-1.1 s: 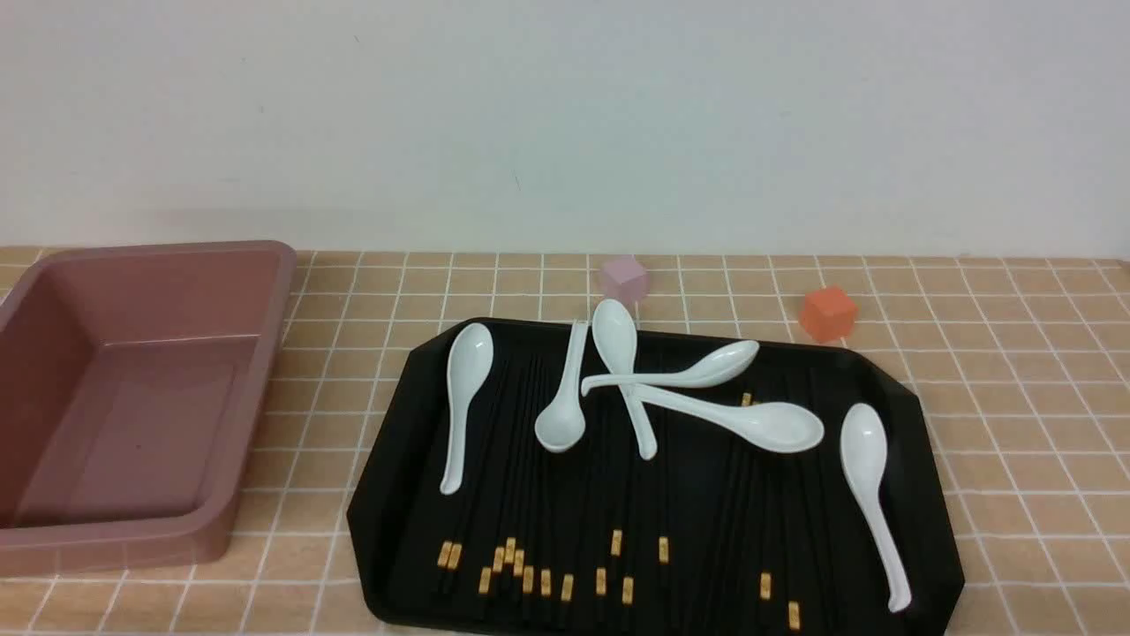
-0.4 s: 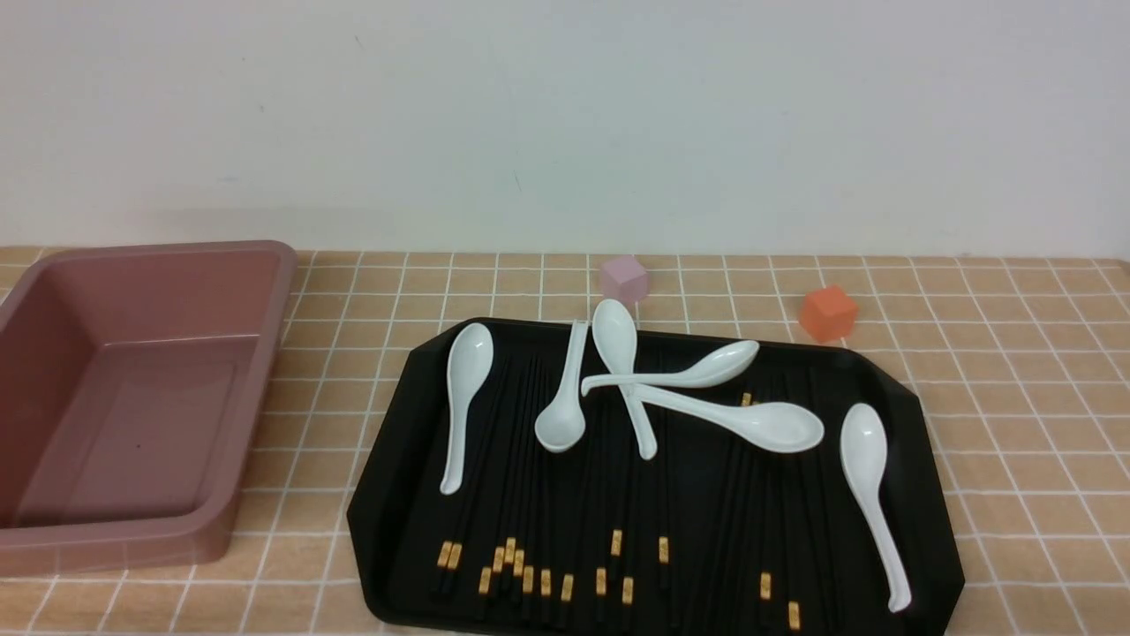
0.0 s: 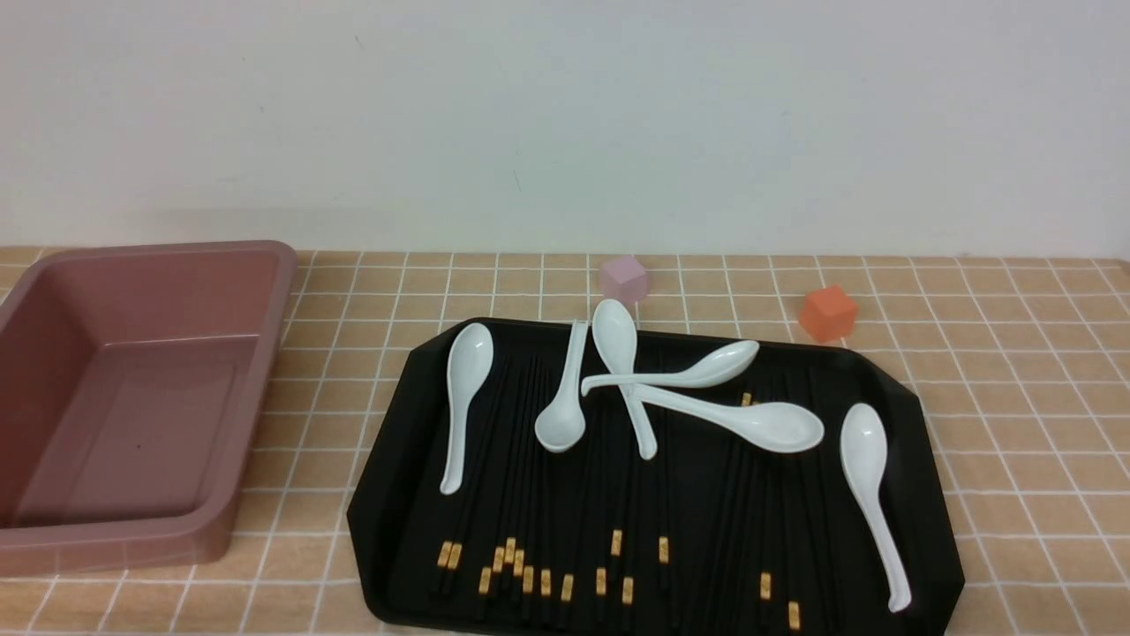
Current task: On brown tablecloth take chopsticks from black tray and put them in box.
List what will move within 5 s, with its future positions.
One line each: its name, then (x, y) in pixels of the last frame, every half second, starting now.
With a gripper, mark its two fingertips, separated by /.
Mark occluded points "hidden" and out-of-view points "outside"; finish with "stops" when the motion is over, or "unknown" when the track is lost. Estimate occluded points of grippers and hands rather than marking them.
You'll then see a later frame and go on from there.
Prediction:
robot's left gripper: outside outside outside outside/(103, 621) (58, 399)/(58, 399) (334, 547)/(334, 547) (413, 556)/(417, 555) (433, 577)/(477, 574) (433, 567)/(477, 565) (422, 558)/(466, 559) (439, 562)/(458, 562)

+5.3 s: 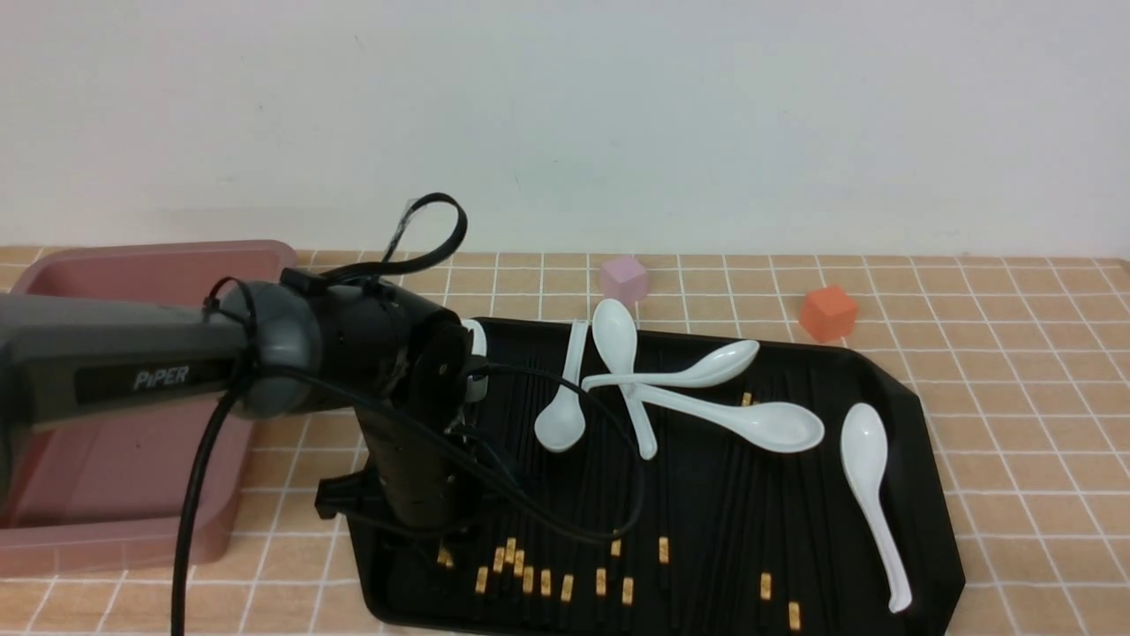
black chopstick with gold band: (456, 475) (409, 304) (123, 269) (85, 346) (122, 440) stops
black chopstick with gold band: (463, 479) (417, 306) (133, 269) (98, 347) (139, 443) stops
robot's left gripper: (442, 562)/(460, 562) (411, 431)/(433, 428) (78, 352)/(104, 344) (85, 464)/(107, 461) (9, 449)/(72, 440) outside outside outside outside outside outside

